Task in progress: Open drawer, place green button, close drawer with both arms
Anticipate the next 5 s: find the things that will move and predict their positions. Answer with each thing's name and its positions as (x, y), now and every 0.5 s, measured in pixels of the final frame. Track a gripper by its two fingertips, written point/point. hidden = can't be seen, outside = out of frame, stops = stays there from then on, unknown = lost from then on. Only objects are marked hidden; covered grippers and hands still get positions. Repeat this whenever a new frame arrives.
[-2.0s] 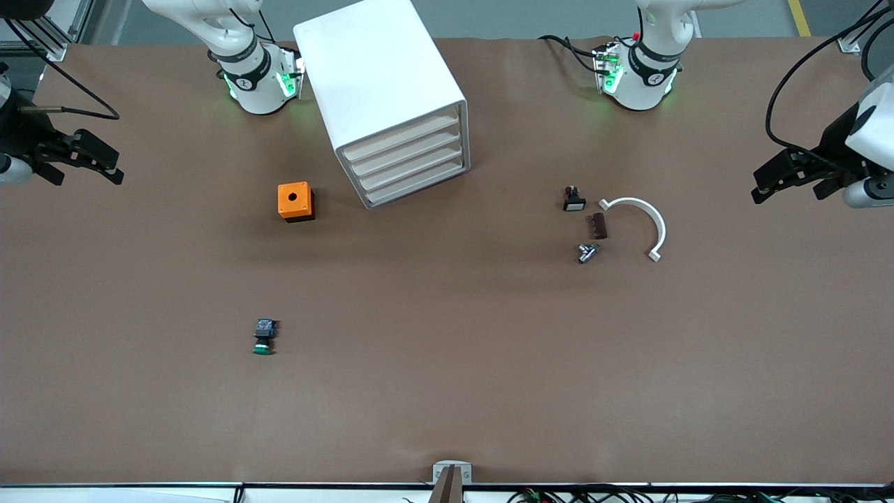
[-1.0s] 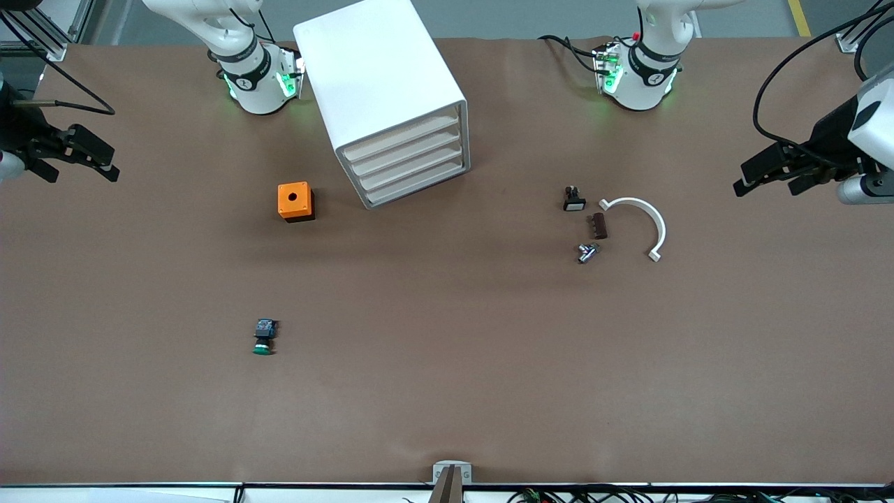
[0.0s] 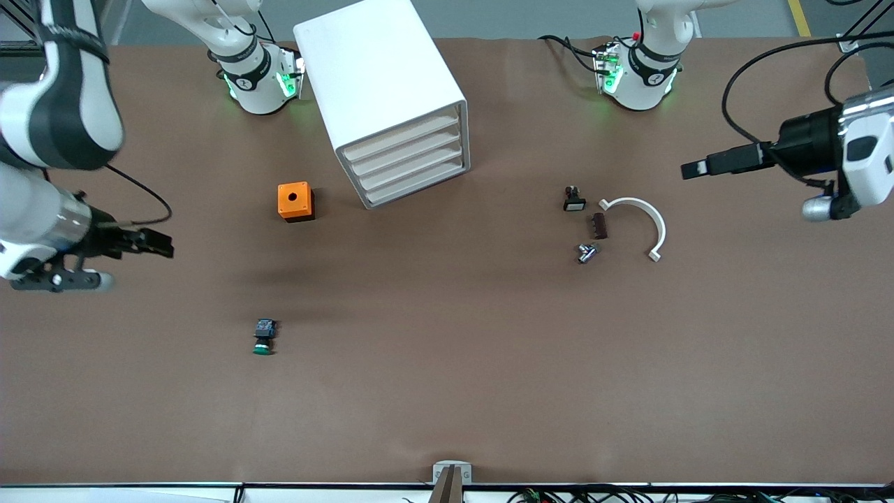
green push button: (264, 335) (264, 335) (264, 335) (264, 335) (264, 335) (264, 335) (262, 335) (256, 334) (244, 327) stops
robot's left gripper: (682, 173)/(707, 169) (603, 185)/(631, 167) (529, 226)/(557, 195) (485, 227)/(515, 196) (459, 231)/(482, 196) (454, 243)/(467, 206) (447, 241)/(452, 206) (434, 227)/(435, 195) (428, 199)/(428, 173) (425, 176)/(424, 163) (424, 165)/(423, 154)
robot's right gripper: (123, 254)/(170, 253) (182, 291)/(224, 296) (214, 314)/(252, 320) (239, 325)/(274, 333) (248, 323)/(280, 331) (258, 324)/(278, 328) (261, 324)/(277, 327) (254, 321)/(270, 325) (241, 310)/(258, 314) (239, 304)/(256, 309) (243, 302)/(259, 308)

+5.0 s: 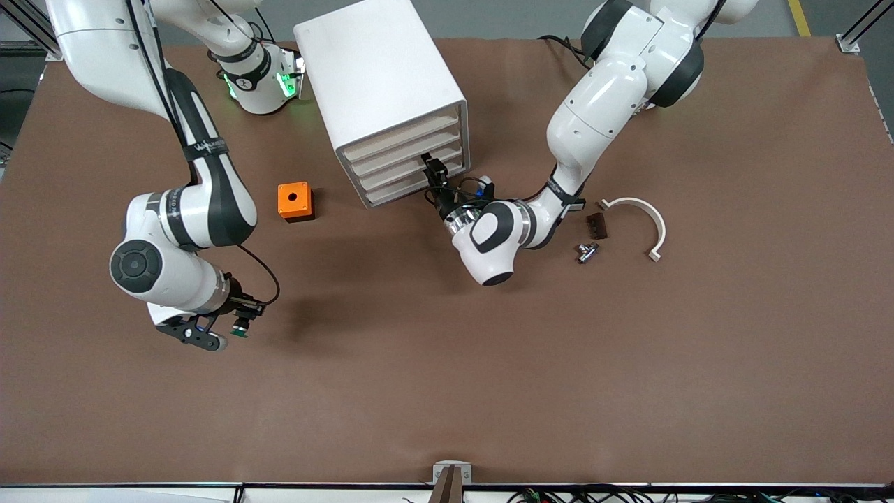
green push button: (243, 320) (263, 310) (283, 301) (308, 289) (339, 269) (379, 241) (410, 217) (430, 196) (436, 189) stops
white drawer: (393, 131) (394, 133) (395, 136) (399, 144) (410, 165) (416, 179) stops
robot's left gripper: (424, 165)/(423, 154) (424, 154)/(423, 150) (425, 152)/(424, 150) (432, 168)/(432, 166) (445, 189)/(445, 187) (455, 203)/(454, 200) (458, 213)/(458, 202) (472, 251)/(477, 223) (478, 281)/(491, 245) (464, 298)/(485, 266) (455, 301)/(481, 275)
robot's right gripper: (243, 302)/(259, 308) (255, 295)/(271, 302) (278, 285)/(293, 293) (310, 270)/(325, 279) (340, 253)/(354, 264) (385, 225)/(397, 237) (416, 203)/(425, 216) (434, 183)/(443, 195) (442, 175)/(450, 188) (442, 174)/(451, 188) (431, 168)/(452, 196)

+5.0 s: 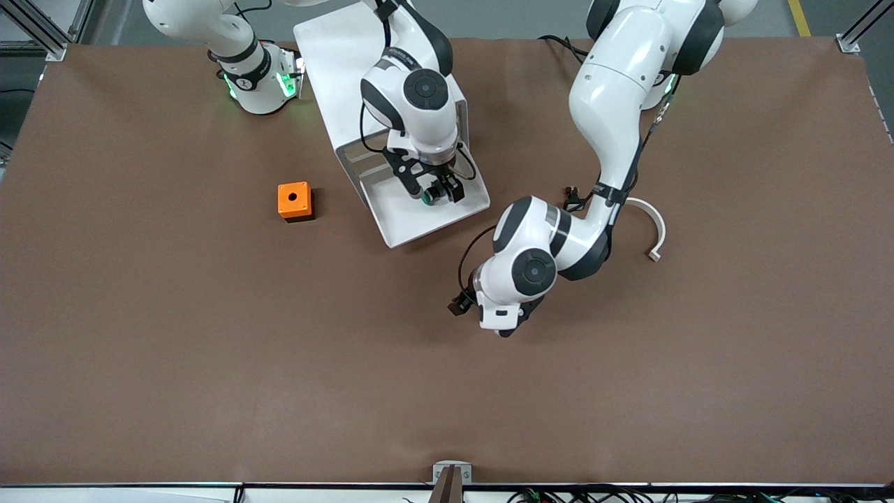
white drawer: (418, 182) (418, 182) (418, 182) (418, 182) (415, 177) (409, 166) (402, 152) (396, 139) (393, 133) stops
robot's left gripper: (455, 301)/(481, 275) (447, 294)/(477, 271) (436, 276)/(467, 257) (426, 248)/(459, 231) (427, 241)/(459, 225) (415, 223)/(448, 208) (409, 209)/(441, 195) (399, 203)/(431, 187) (393, 194)/(423, 176) stops
robot's right gripper: (432, 168)/(452, 196) (371, 193)/(402, 220) (261, 205)/(303, 224) (146, 213)/(193, 218) (100, 214)/(151, 216) (91, 215)/(143, 216) (73, 215)/(127, 216) (66, 216)/(121, 217) (52, 217)/(109, 218) (43, 212)/(102, 214) (48, 201)/(105, 202)

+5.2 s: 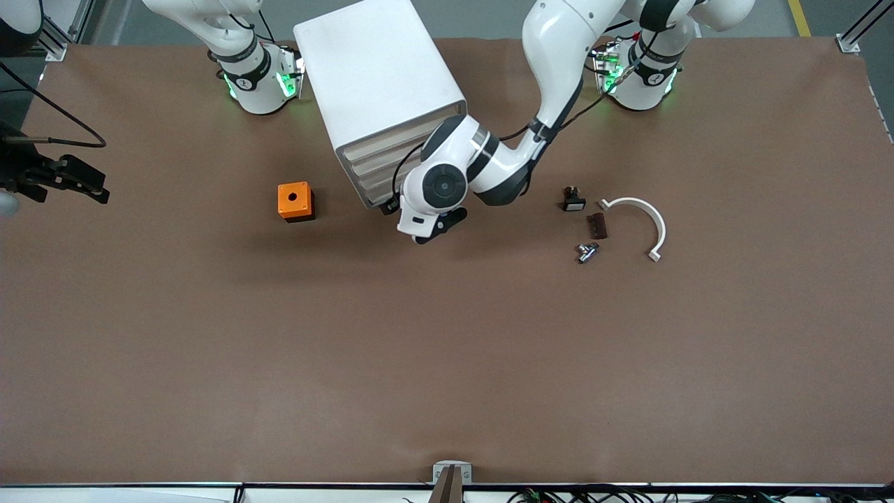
robot's left gripper: (391, 203)/(422, 184) (427, 218)/(463, 197) (512, 196)/(556, 179) (612, 162)/(662, 154) (697, 155)/(750, 149) (734, 161)/(788, 154) (761, 165)/(815, 159) (750, 190)/(801, 186) (747, 187)/(798, 183) (749, 214)/(800, 211) (758, 227)/(811, 225)
robot's right gripper: (47, 197)/(105, 198) (48, 192)/(106, 193) (49, 184)/(107, 185) (37, 175)/(96, 176) (40, 177)/(99, 178) (42, 178)/(101, 179) (50, 179)/(106, 179) stops

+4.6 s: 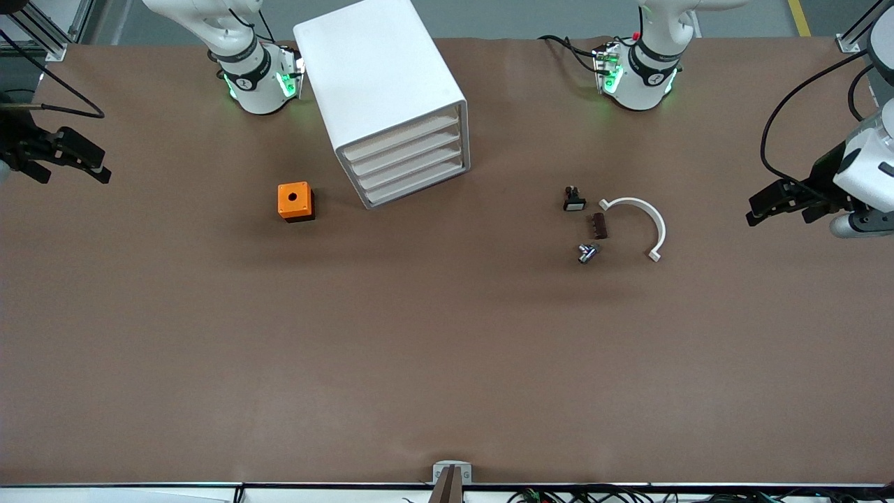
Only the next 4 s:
robot's left gripper: (750, 221)/(802, 218) (758, 227)/(812, 225) (749, 217)/(804, 217) (758, 210)/(817, 210) (756, 217)/(814, 217) (755, 204)/(813, 204) stops

